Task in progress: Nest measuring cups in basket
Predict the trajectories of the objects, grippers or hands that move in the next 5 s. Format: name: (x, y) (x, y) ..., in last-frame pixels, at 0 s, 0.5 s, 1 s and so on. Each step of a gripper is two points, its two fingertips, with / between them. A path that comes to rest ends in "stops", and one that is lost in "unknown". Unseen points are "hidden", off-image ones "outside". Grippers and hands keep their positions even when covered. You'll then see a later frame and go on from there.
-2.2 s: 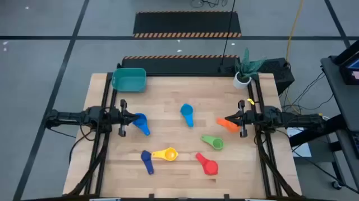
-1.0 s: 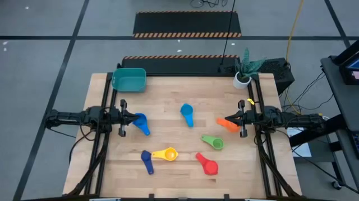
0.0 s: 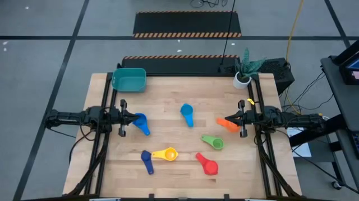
robot's right gripper: (224, 119)/(224, 119) (224, 120)/(224, 120) (224, 119)/(224, 119) (224, 119)/(224, 119) (225, 119)/(225, 119) (228, 111)/(228, 111) (218, 104)/(219, 102) (212, 112)/(214, 106) (214, 120)/(217, 112) (215, 122)/(217, 115) (217, 122)/(219, 115)

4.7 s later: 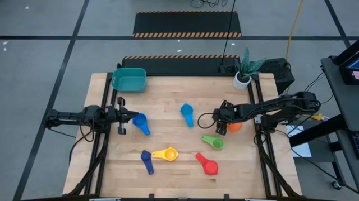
orange measuring cup: (230, 123) (230, 123) (230, 123) (229, 123) (229, 122) (222, 118) (209, 115) (201, 113) (191, 114) (187, 115) (187, 114)
robot's left gripper: (139, 114)/(139, 114) (139, 114)/(139, 114) (139, 114)/(139, 114) (139, 114)/(139, 114) (139, 114)/(139, 114) (138, 113)/(138, 113) (137, 112)/(137, 112) (143, 110)/(143, 115) (166, 119)/(166, 128) (177, 122)/(178, 131) (183, 121)/(184, 129)
robot's right gripper: (217, 123)/(219, 115) (217, 122)/(219, 115) (218, 122)/(220, 118) (218, 121)/(219, 117) (216, 119)/(217, 116) (207, 115)/(208, 112) (199, 111)/(199, 107) (196, 106)/(196, 101) (188, 109)/(189, 104) (186, 113)/(186, 108) (186, 110)/(186, 105)

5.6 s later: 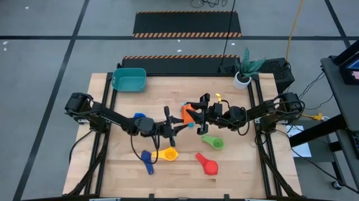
orange measuring cup: (188, 114) (181, 114) (177, 119) (178, 122) (177, 126) stops
robot's left gripper: (188, 122)/(188, 125) (179, 124)/(179, 124) (174, 129)/(174, 129) (173, 131)/(173, 131) (169, 134)/(168, 134) (169, 131)/(168, 134) (167, 130)/(165, 132) (152, 128)/(150, 131) (137, 126)/(136, 129) (136, 121)/(135, 127) (136, 119)/(134, 126)
robot's right gripper: (186, 109)/(186, 104) (186, 112)/(187, 106) (198, 127)/(199, 118) (204, 129)/(205, 121) (203, 128)/(204, 120) (203, 125)/(205, 117) (203, 125)/(204, 117) (203, 125)/(204, 117) (203, 125)/(204, 117) (203, 127)/(204, 119) (203, 129)/(204, 121)

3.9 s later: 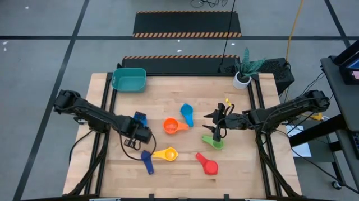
royal blue measuring cup: (141, 123) (141, 123) (141, 123) (142, 123) (145, 121) (148, 119) (160, 122) (163, 127) (163, 132) (165, 134) (167, 135)
robot's left gripper: (138, 127)/(137, 130) (136, 123)/(135, 127) (137, 118)/(135, 127) (135, 121)/(134, 126) (135, 125)/(135, 125) (144, 124)/(144, 125) (161, 126)/(161, 127) (159, 135)/(159, 136) (159, 140)/(159, 140) (161, 141)/(161, 142) (163, 141)/(163, 142)
robot's right gripper: (203, 125)/(204, 117) (203, 126)/(204, 118) (203, 129)/(204, 121) (203, 130)/(204, 122) (202, 130)/(203, 121) (193, 134)/(193, 125) (184, 141)/(184, 134) (175, 137)/(175, 132) (172, 137)/(171, 134) stops

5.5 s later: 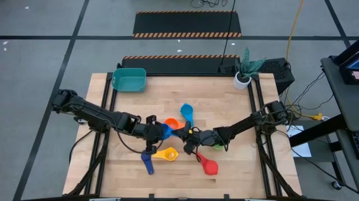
royal blue measuring cup: (167, 132) (170, 130) (171, 127) (172, 124) stops
robot's left gripper: (163, 136)/(163, 139) (159, 126)/(160, 132) (158, 124)/(159, 130) (158, 126)/(159, 133) (157, 130)/(158, 137) stops
robot's right gripper: (172, 130)/(172, 130) (175, 128)/(175, 128) (178, 125)/(178, 125) (178, 123)/(178, 123) (177, 123)/(177, 122) (179, 123)/(178, 121) (179, 125)/(178, 121) (179, 125)/(178, 120) (178, 125)/(178, 119) (181, 116)/(182, 110) (182, 120)/(182, 117)

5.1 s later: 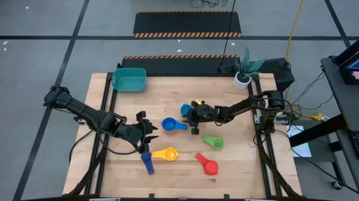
robot's left gripper: (158, 129)/(158, 136) (158, 129)/(158, 136) (160, 127)/(161, 134) (164, 119)/(165, 126) (164, 118)/(165, 125) (164, 118)/(165, 125) (164, 118)/(165, 125) (164, 118)/(165, 125) (164, 119)/(165, 126) (164, 124)/(165, 131) (164, 125)/(165, 133)
robot's right gripper: (182, 121)/(182, 117) (182, 121)/(182, 118) (188, 128)/(189, 120) (186, 132)/(189, 121) (183, 134)/(185, 123) (184, 133)/(185, 124) (183, 130)/(184, 125) (183, 130)/(184, 125) (184, 130)/(185, 123) (192, 130)/(193, 122) (196, 140)/(197, 132)

